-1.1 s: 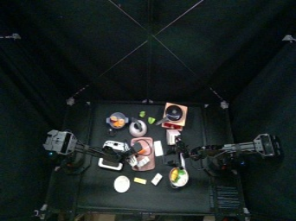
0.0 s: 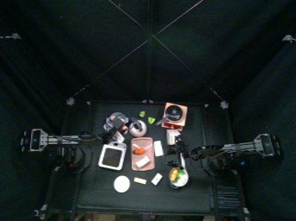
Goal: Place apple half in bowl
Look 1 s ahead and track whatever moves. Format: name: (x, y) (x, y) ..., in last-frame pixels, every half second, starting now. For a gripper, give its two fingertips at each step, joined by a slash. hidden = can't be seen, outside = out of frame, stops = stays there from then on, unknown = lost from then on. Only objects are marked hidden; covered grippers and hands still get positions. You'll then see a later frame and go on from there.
left gripper: (124, 140)/(120, 142) (121, 126)/(119, 129) (122, 125)/(119, 129)

